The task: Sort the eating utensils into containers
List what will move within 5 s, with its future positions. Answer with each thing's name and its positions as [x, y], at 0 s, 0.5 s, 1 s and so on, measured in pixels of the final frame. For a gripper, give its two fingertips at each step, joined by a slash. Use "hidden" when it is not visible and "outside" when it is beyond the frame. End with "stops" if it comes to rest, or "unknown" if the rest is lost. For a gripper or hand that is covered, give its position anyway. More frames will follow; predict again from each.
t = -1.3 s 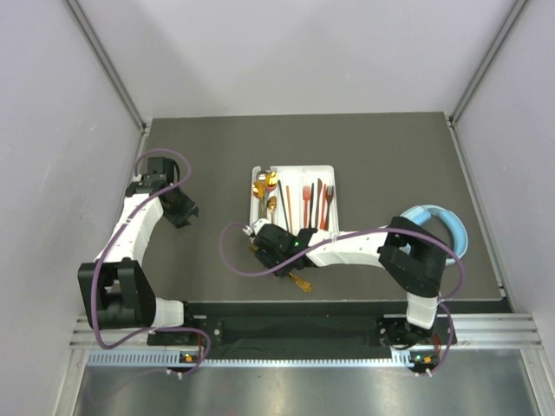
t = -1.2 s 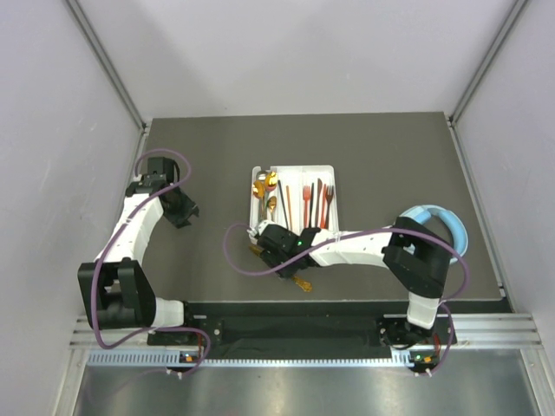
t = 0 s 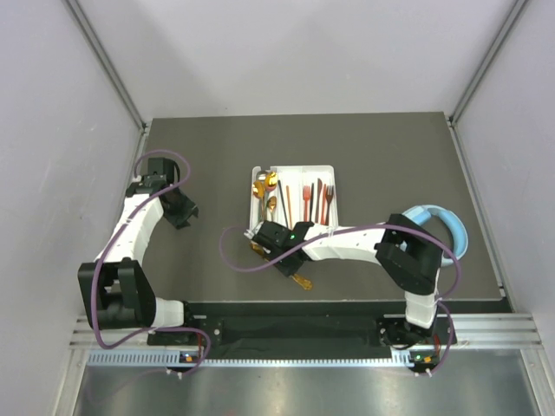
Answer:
gold knife: [281, 265] [265, 260] [252, 250] [248, 228] [260, 206] [277, 194] [273, 196] [268, 205] stops
robot's left gripper: [189, 223]/[195, 216] [168, 223]/[174, 215] [169, 222]/[175, 214] [169, 221]/[175, 214] [171, 222]/[176, 216] [172, 223]/[177, 217] [175, 221]/[180, 215] [178, 221]/[182, 215] [180, 222]/[185, 216] [200, 210]/[207, 204] [221, 189]/[229, 184]
robot's right gripper: [288, 272]/[288, 272] [277, 277]/[277, 277] [259, 246]/[259, 246] [257, 236]/[258, 235] [269, 208]/[269, 208] [282, 202]/[282, 202] [275, 200]/[275, 200] [272, 211]/[272, 211] [270, 207]/[275, 207] [319, 158]/[330, 159] [359, 165]/[370, 169]

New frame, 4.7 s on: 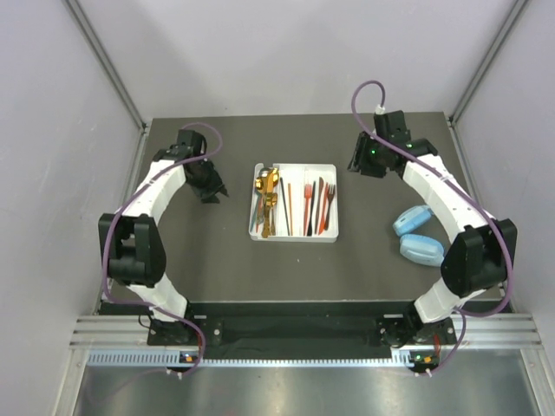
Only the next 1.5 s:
robot's left gripper: [219, 200]/[227, 195] [225, 195]/[233, 191] [248, 204]/[257, 201] [256, 197]/[265, 194]
robot's right gripper: [349, 168]/[360, 171] [368, 168]/[378, 172] [363, 181]/[374, 185] [362, 184]/[373, 189]

